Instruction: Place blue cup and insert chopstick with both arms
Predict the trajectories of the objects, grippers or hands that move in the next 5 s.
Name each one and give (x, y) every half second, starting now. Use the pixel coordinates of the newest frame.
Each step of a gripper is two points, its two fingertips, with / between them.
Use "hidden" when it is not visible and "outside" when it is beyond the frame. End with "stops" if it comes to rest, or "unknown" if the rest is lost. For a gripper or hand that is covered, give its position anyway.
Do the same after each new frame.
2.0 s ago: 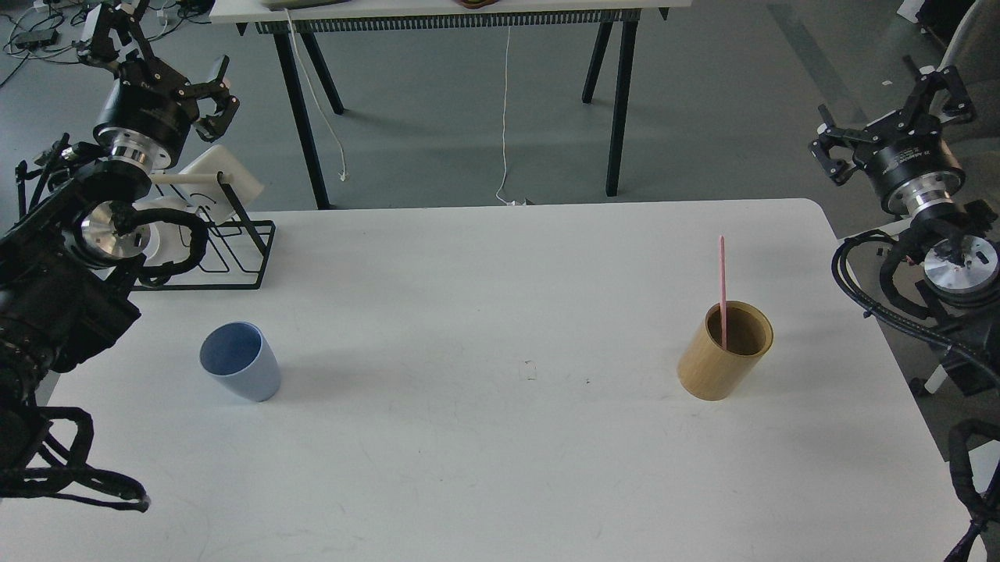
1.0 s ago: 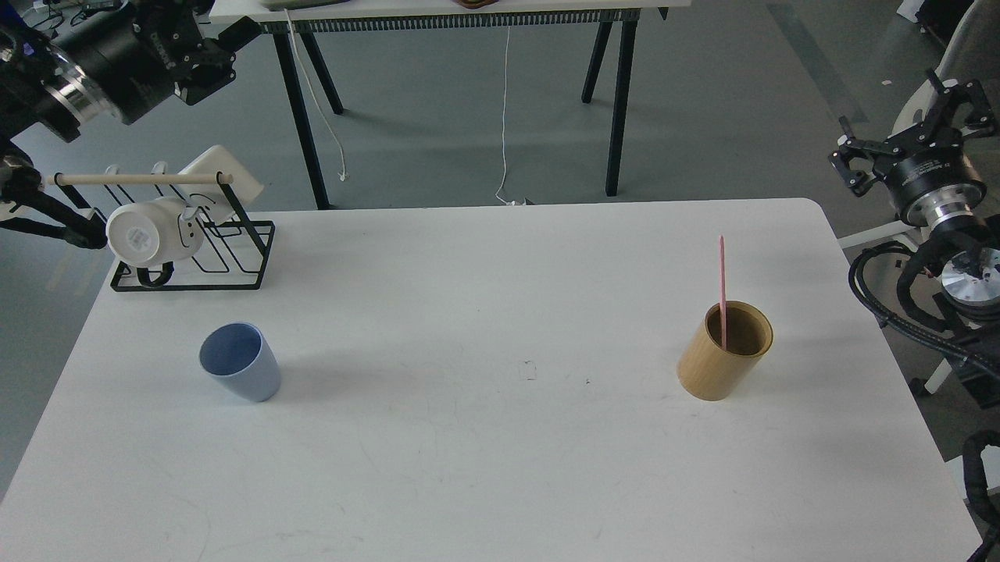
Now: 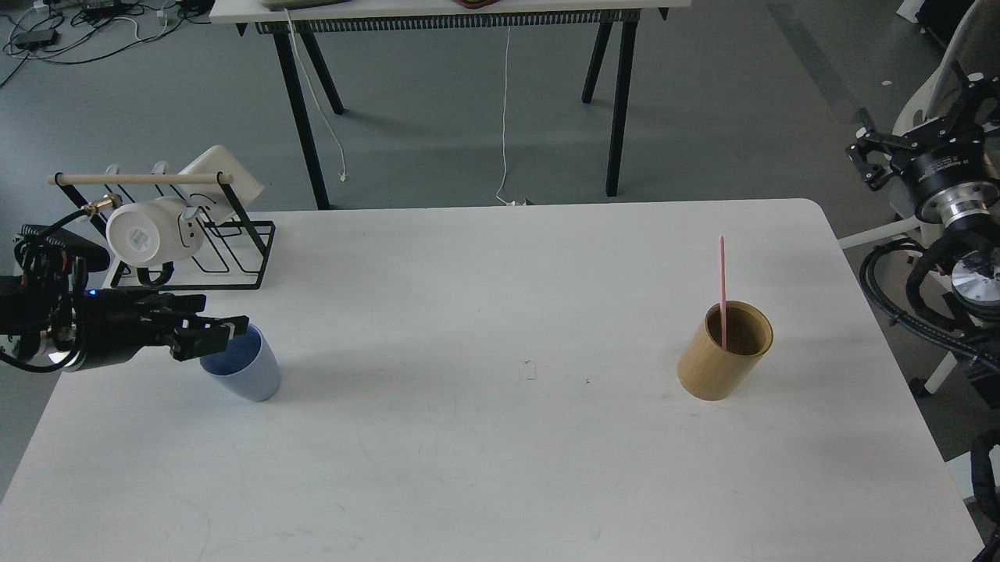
blue cup: (241, 362) (242, 363) (247, 367) (320, 299) (541, 363) (536, 393) (542, 404) stops
robot's left gripper: (239, 319)/(199, 299) (223, 336)/(207, 327) (217, 339)/(214, 337) (315, 246)/(314, 246) (538, 323)/(537, 321) (527, 355)/(524, 348) (525, 354)/(510, 325) (472, 140)/(431, 134) outside outside/(171, 20) outside/(184, 41)
robot's right gripper: (952, 67)/(871, 108) (959, 65)/(876, 105) (971, 61)/(886, 100) (993, 51)/(906, 90) outside/(978, 77) outside/(979, 85) outside/(976, 85) outside/(970, 62) outside/(932, 51) (787, 79)/(818, 114) (710, 250)/(749, 241)

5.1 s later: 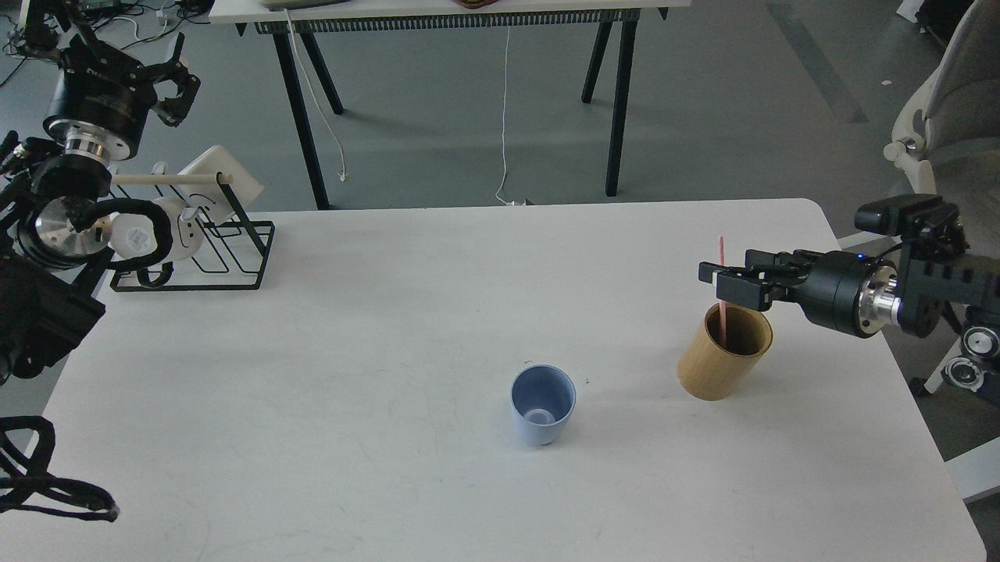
pink chopstick: (723, 306) (723, 306) (744, 255) (771, 185) (720, 149) (614, 249) (528, 334) (533, 351) (526, 364) stops
robot's left gripper: outside/(185, 41) outside/(186, 41) outside/(188, 39) outside/(183, 37) outside/(182, 36) outside/(186, 42) outside/(185, 43) outside/(184, 41) outside/(181, 40) outside/(189, 44) outside/(208, 49)
robot's right gripper: (705, 269)/(741, 259) (700, 289)/(713, 284) (712, 287)/(712, 287) (761, 222)/(762, 222) (663, 100)/(663, 99) (528, 259)/(529, 259) (519, 311)/(520, 310) (524, 335)/(533, 328) (528, 312)/(572, 284) (654, 25)/(667, 78) outside/(813, 19)

